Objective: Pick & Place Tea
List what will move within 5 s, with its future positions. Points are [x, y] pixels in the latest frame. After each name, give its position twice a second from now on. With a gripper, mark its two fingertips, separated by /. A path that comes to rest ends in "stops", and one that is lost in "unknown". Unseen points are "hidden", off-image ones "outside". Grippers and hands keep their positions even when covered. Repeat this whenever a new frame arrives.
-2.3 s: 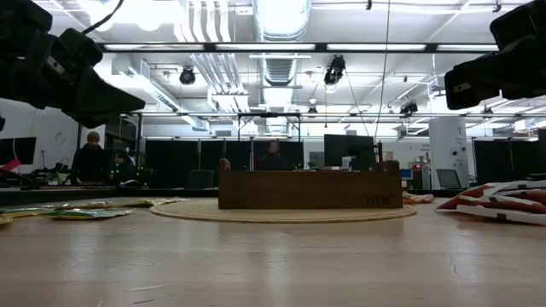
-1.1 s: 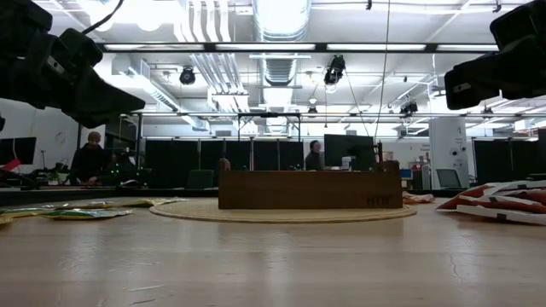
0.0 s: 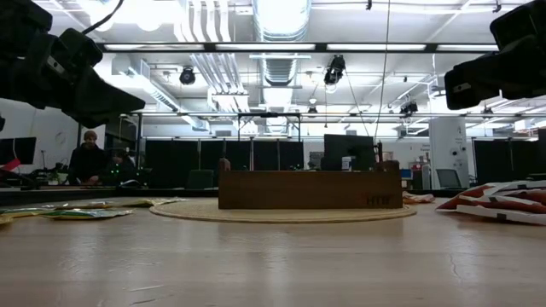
robot's right gripper: [459, 70]/[459, 70] [459, 70]/[459, 70] [459, 70]/[459, 70] [459, 70]/[459, 70] [435, 64]/[435, 64] outside outside [405, 0]/[405, 0] [348, 70]/[348, 70] [324, 117]/[324, 117] [314, 162]/[314, 162]

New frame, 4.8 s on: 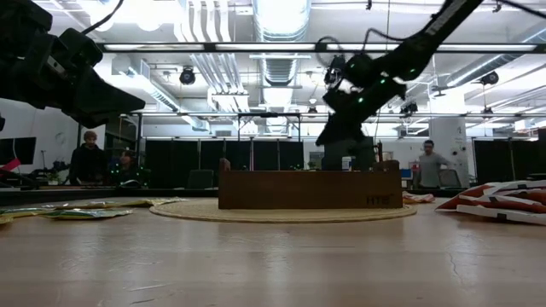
robot's right gripper: [315, 146]/[315, 146] [313, 167]/[313, 167] [316, 171]/[317, 172] [315, 172]/[320, 175] [314, 173]/[319, 176] [311, 177]/[316, 179] [310, 200]/[315, 201] [313, 200]/[313, 200] [307, 196]/[307, 196] [298, 168]/[298, 168] [295, 141]/[295, 141]

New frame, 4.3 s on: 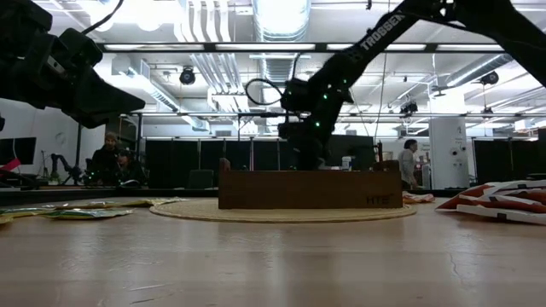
robot's right gripper: [297, 184]/[297, 184] [296, 142]/[296, 142] [298, 150]/[298, 150] [294, 164]/[296, 162] [306, 181]/[313, 181] [310, 187]/[317, 188] [305, 186]/[310, 187] [308, 189]/[312, 190] stops

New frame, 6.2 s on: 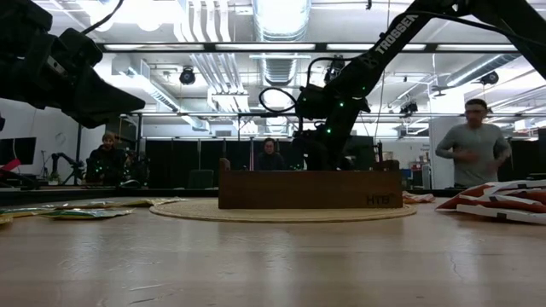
orange tea packet: hidden hidden hidden hidden hidden hidden [293, 168] [303, 157] [323, 149] [339, 138] [350, 134]
robot's right gripper: [307, 193]/[310, 194] [306, 193]/[310, 194] [301, 205]/[305, 206] [302, 206]/[305, 207] [299, 201]/[299, 201] [296, 180]/[296, 180] [299, 151]/[299, 151] [308, 136]/[308, 136] [325, 126]/[325, 126] [337, 113]/[337, 113] [351, 109]/[351, 109]

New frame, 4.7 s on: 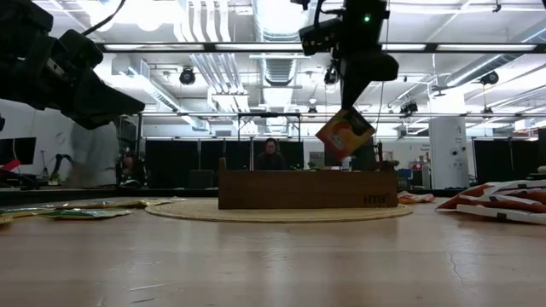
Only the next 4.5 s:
orange tea packet: [346, 133] [351, 132] [347, 127] [338, 150] [337, 149] [342, 153] [346, 152] [359, 150] [367, 161] [363, 161]
robot's right gripper: [347, 108]/[347, 108] [347, 104]/[347, 104] [347, 104]/[347, 104] [324, 129]/[324, 129] [324, 127]/[324, 127] [330, 133]/[330, 133] [332, 133]/[332, 133] [347, 129]/[347, 129] [361, 139]/[361, 139] [349, 143]/[349, 143]

